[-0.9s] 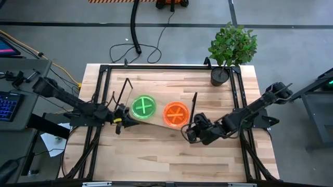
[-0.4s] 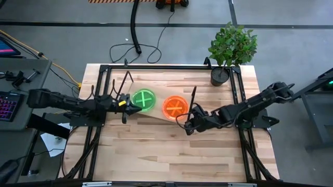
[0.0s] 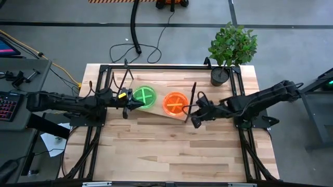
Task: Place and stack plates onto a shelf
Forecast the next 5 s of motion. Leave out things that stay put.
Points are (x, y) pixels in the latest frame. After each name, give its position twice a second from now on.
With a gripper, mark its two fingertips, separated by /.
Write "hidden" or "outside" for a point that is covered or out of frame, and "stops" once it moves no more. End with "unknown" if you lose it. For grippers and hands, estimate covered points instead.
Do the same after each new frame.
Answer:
robot's left gripper: (144, 104)/(144, 104) (144, 108)/(144, 108) (136, 112)/(136, 112) (134, 112)/(134, 112) (135, 112)/(135, 112) (135, 112)/(135, 112) (132, 111)/(132, 111) (132, 108)/(132, 108) stops
robot's right gripper: (190, 115)/(190, 115) (202, 107)/(202, 107) (203, 106)/(203, 106) (205, 110)/(205, 110) (209, 109)/(209, 109) (209, 117)/(209, 117) (207, 112)/(207, 112) (207, 109)/(207, 109) (206, 113)/(206, 113) stops

